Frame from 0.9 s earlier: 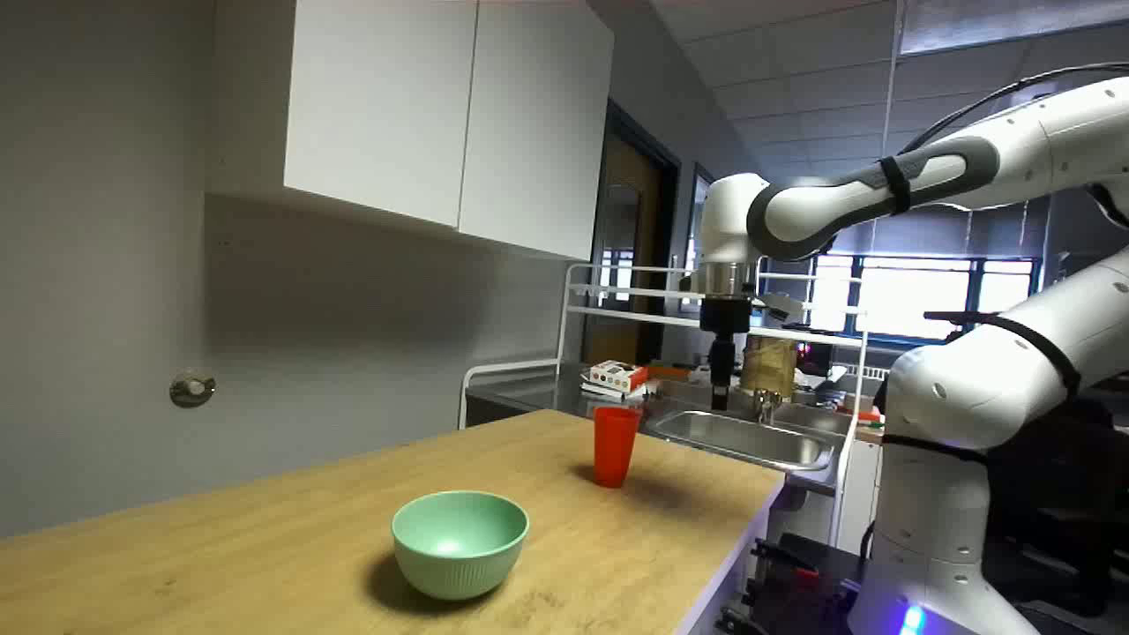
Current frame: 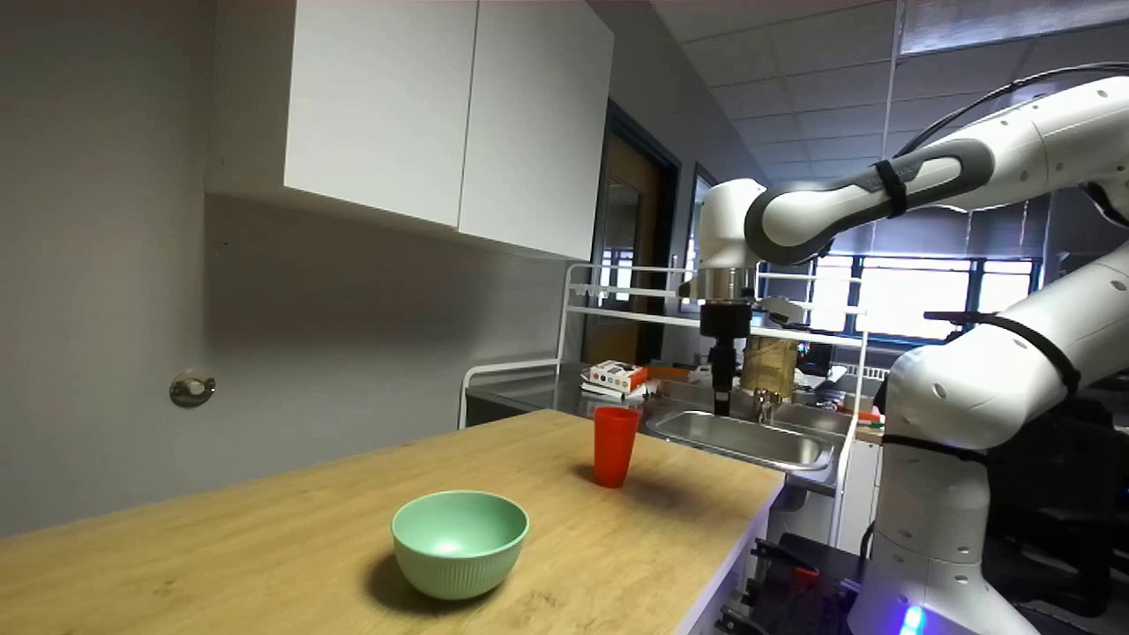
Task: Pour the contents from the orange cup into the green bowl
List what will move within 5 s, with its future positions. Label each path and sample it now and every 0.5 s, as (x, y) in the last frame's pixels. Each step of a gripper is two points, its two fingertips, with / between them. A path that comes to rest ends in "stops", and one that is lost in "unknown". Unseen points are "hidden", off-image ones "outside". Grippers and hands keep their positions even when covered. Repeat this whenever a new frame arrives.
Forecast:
orange cup: (614, 446) (614, 446) (614, 446) (615, 446) (616, 446) (617, 443) (602, 435) (585, 427) (567, 423) (543, 431) (520, 436)
gripper: (721, 401)/(720, 414) (705, 401)/(700, 413) (667, 398)/(653, 409) (653, 402)/(632, 411) (643, 419)/(627, 424) (630, 428)/(628, 428) (614, 417)/(613, 418) (599, 402)/(598, 403) (578, 393)/(577, 394) (551, 396)/(551, 399) (523, 412)/(523, 415)

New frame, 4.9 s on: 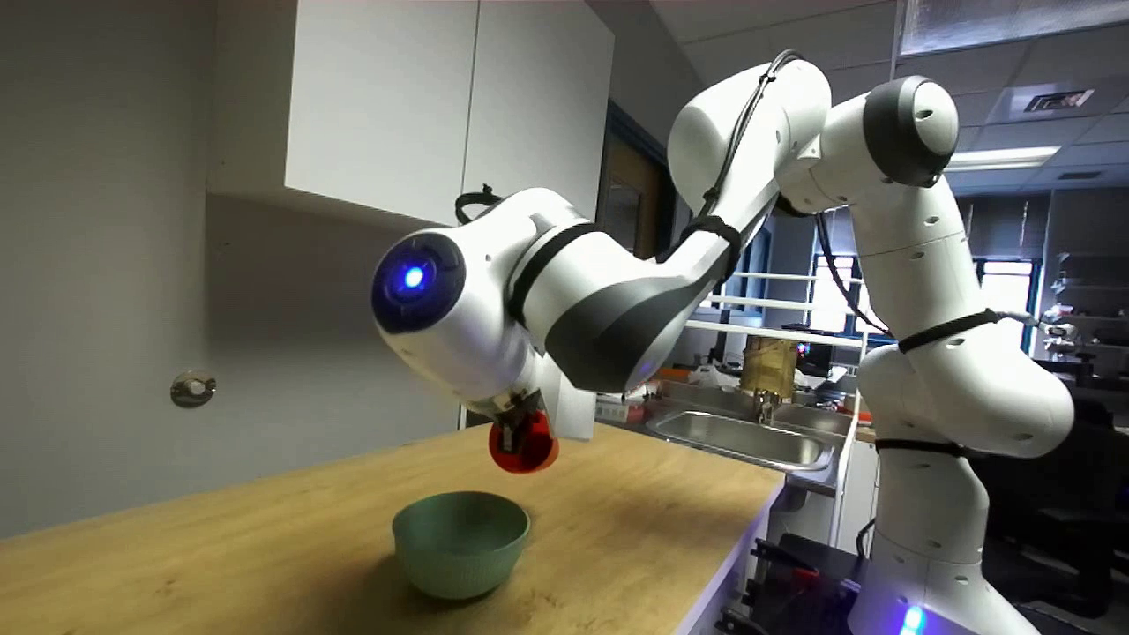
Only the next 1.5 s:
orange cup: (524, 443) (510, 417) (496, 391) (483, 367)
gripper: (531, 408)/(530, 411) (504, 408)/(504, 411) (493, 374)/(493, 377) (491, 343)/(490, 346)

